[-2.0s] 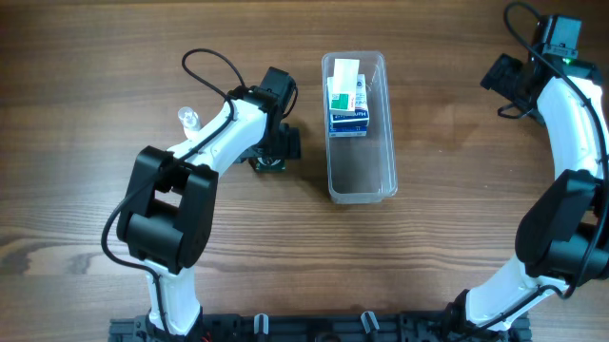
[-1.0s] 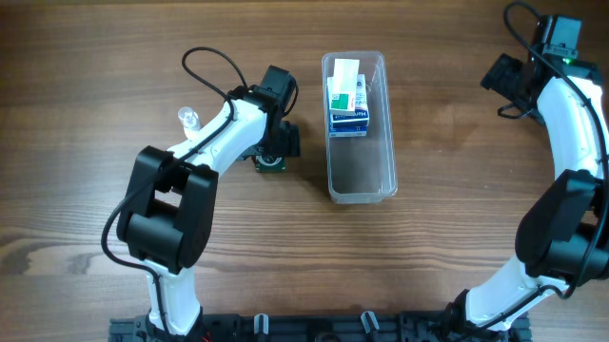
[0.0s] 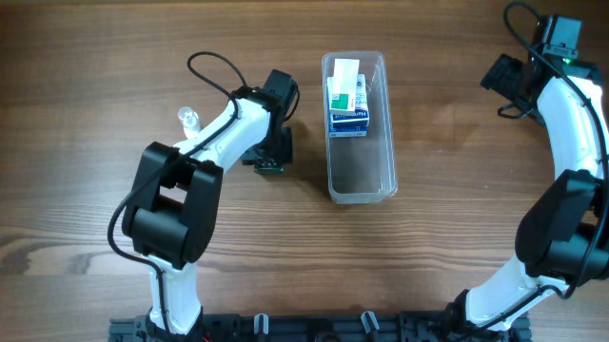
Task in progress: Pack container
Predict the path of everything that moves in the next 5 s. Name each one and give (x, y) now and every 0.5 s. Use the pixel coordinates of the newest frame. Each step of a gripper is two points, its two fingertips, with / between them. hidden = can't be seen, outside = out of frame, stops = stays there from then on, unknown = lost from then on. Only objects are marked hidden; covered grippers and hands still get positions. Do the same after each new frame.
small dark green box: (269, 159) hidden hidden hidden hidden (359, 152) stops
robot's left gripper: (259, 160)/(283, 160) (289, 122)/(319, 121) (359, 136)/(390, 138) (356, 139)/(384, 137) (350, 145)/(378, 143) (348, 145)/(380, 143) (346, 124)/(389, 127) (169, 109)/(230, 106) (168, 107)/(219, 107) (163, 122)/(210, 117) (172, 127)/(217, 122)

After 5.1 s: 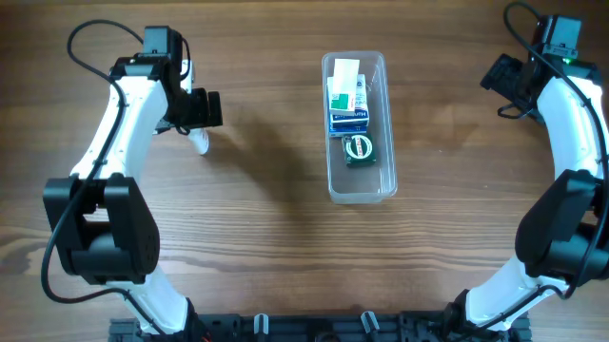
small white spray bottle: (194, 131) (194, 132) (194, 132) (195, 133) (288, 132) (345, 152) (356, 163) (357, 169) (359, 171) stops
robot's left gripper: (172, 125)/(217, 120) (180, 129)/(214, 125) (191, 130)/(203, 129) (190, 136)/(202, 135) (282, 118)/(294, 120) (354, 144)/(365, 149) (355, 158)/(365, 163) (351, 165)/(365, 171) (352, 160)/(376, 170) (359, 127)/(403, 146) (231, 135)/(291, 143)

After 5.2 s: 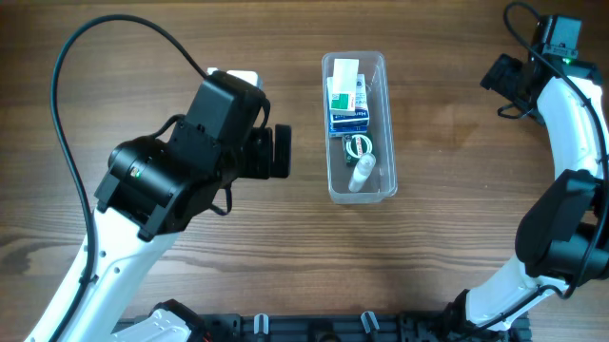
robot's left gripper: (226, 135)/(286, 141) (237, 135)/(290, 145) (186, 171)/(234, 175) (168, 181)/(216, 181) stops
robot's right gripper: (495, 81)/(534, 106) (494, 81)/(534, 106) (494, 81)/(534, 106) (494, 81)/(534, 106) (494, 81)/(534, 106) (494, 81)/(534, 106) (431, 42)/(484, 56) (432, 94)/(489, 99) (454, 163)/(506, 168) (455, 167)/(506, 171) (473, 161)/(529, 163)

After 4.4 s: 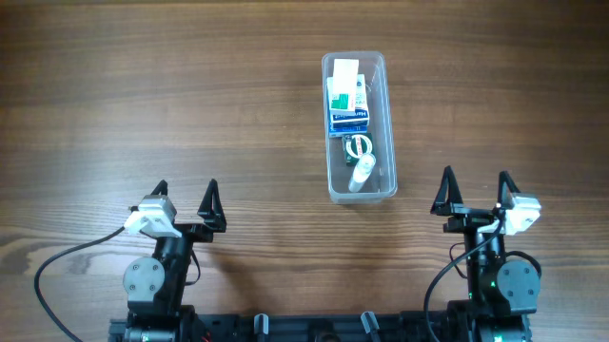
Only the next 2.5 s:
robot's right gripper: (451, 168)/(501, 172) (473, 161)/(529, 163) (455, 165)/(507, 168) (435, 175)/(488, 172) stops

